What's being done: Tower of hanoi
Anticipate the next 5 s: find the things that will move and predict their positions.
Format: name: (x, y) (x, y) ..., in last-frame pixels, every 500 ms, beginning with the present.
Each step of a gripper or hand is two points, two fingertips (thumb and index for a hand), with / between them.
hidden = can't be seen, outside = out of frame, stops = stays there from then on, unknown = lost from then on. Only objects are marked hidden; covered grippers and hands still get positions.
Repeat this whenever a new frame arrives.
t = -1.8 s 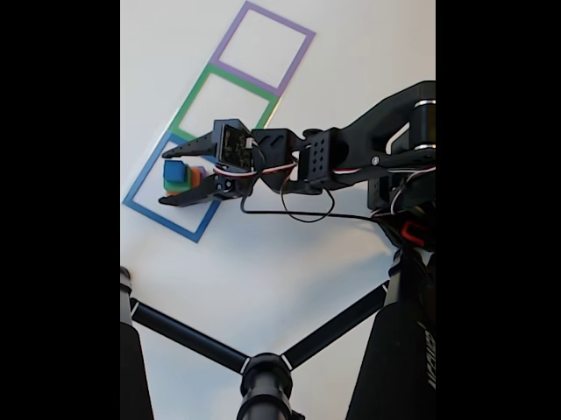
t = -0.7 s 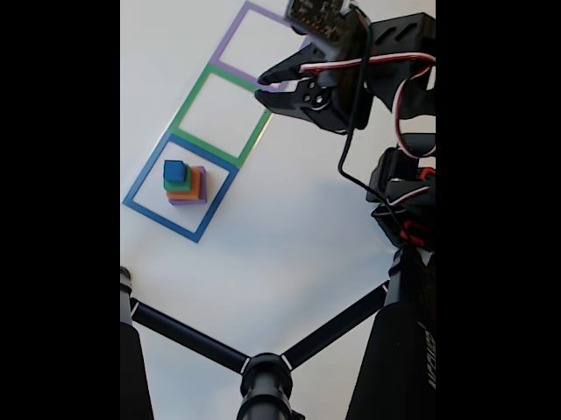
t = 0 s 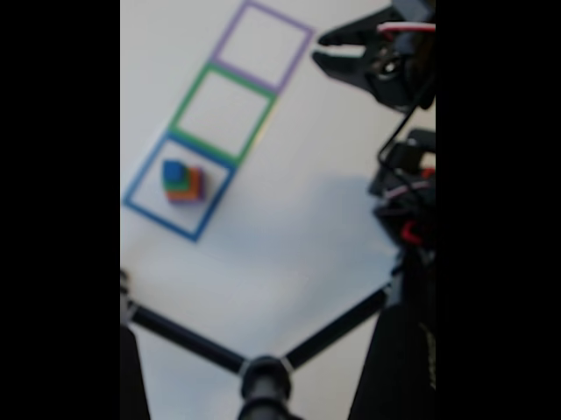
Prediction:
black robot gripper: (317, 40)/(313, 55) (309, 45)/(302, 55) (274, 100)/(271, 103) (282, 114)/(279, 118) (289, 128)/(288, 132) (296, 141)/(295, 144) (299, 142)/(298, 146) stops

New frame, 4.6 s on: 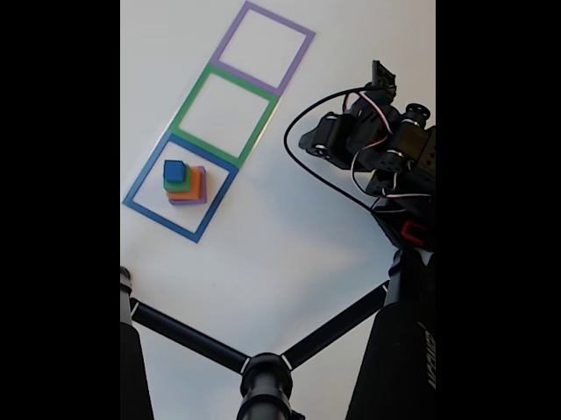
small blue cube: (174, 171) (174, 171) (174, 171) (174, 171) (174, 169) (174, 168) (178, 169) (178, 170) (185, 137) (195, 82) (251, 21)
green block: (177, 178) (177, 178) (177, 178) (177, 177) (178, 177) (178, 176) (180, 176) (181, 176) (187, 144) (197, 90) (251, 32)
orange block: (183, 183) (183, 183) (183, 183) (183, 183) (184, 182) (184, 181) (185, 181) (185, 181) (190, 150) (200, 99) (251, 43)
large purple block: (188, 186) (188, 186) (188, 186) (188, 186) (188, 186) (188, 186) (188, 186) (188, 186) (193, 156) (202, 106) (252, 52)
human hand: outside outside outside outside outside (205, 182)/(164, 184) (200, 173)/(159, 175) (208, 172)/(158, 175) (219, 148)/(167, 146) (227, 105)/(180, 95) (274, 54)/(234, 38)

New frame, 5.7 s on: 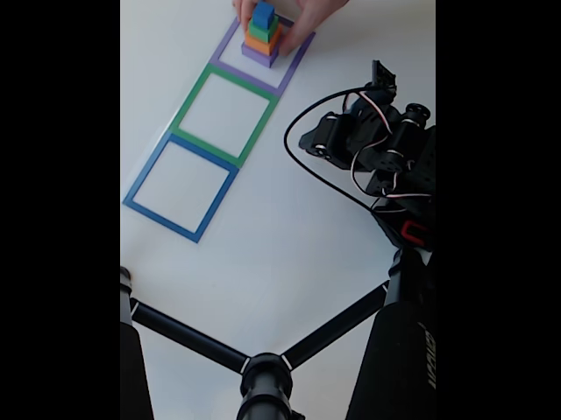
black robot gripper: (301, 142)/(300, 145) (301, 142)/(300, 145) (301, 142)/(300, 145) (301, 142)/(300, 145) (301, 142)/(300, 145) (301, 142)/(300, 145) (300, 141)/(299, 145) (299, 141)/(298, 144) (285, 110)/(284, 113) (289, 61)/(286, 65) (321, 24)/(314, 33)

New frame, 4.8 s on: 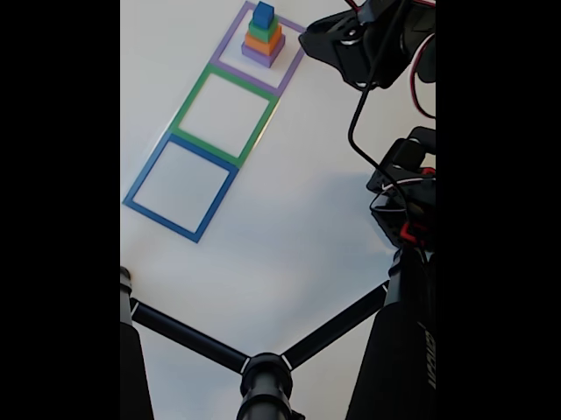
black robot gripper: (305, 31)/(299, 38) (336, 14)/(326, 26) (326, 2)/(308, 18) (310, 2)/(285, 18) (294, 1)/(262, 18) (284, 1)/(246, 22) (283, 2)/(243, 32) (281, 3)/(239, 39) (275, 3)/(238, 34) (269, 3)/(237, 29) (266, 3)/(242, 22)

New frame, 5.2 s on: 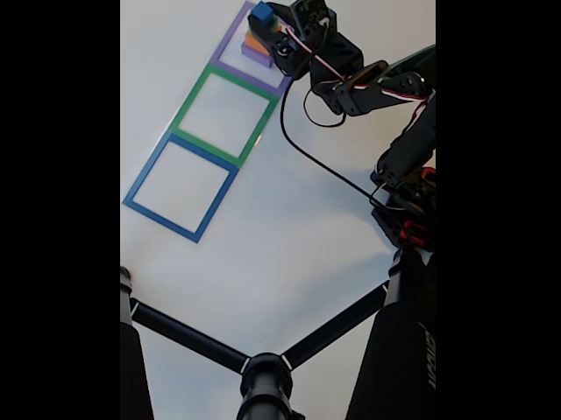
small blue cube: (262, 14) (261, 16) (273, 3) (305, 10) (299, 29) (274, 57) (249, 84) (241, 102) (236, 106) stops
black robot gripper: (266, 3)/(248, 18) (266, 5)/(248, 19) (279, 0)/(259, 10) (311, 1)/(290, 24) (305, 15)/(284, 43) (279, 44)/(260, 68) (252, 72)/(237, 92) (245, 90)/(231, 108) (237, 95)/(224, 115) (234, 90)/(217, 121) (248, 64)/(235, 84)

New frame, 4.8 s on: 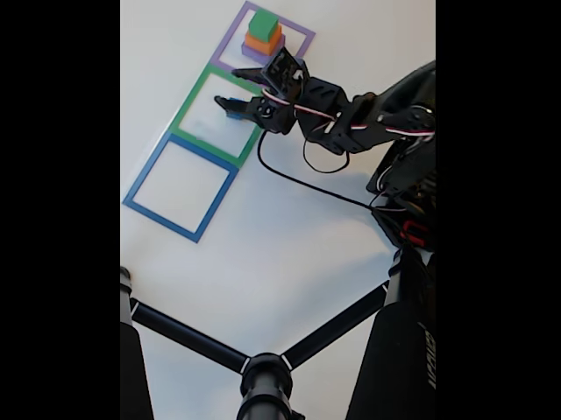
black robot gripper: (232, 73)/(215, 99) (273, 52)/(265, 61) (322, 16)/(311, 28) (329, 6)/(303, 27) (326, 2)/(290, 30) (309, 7)/(270, 38) (291, 12)/(251, 46) (279, 14)/(243, 45) (274, 14)/(246, 36) (270, 12)/(247, 29) (265, 10)/(241, 27)

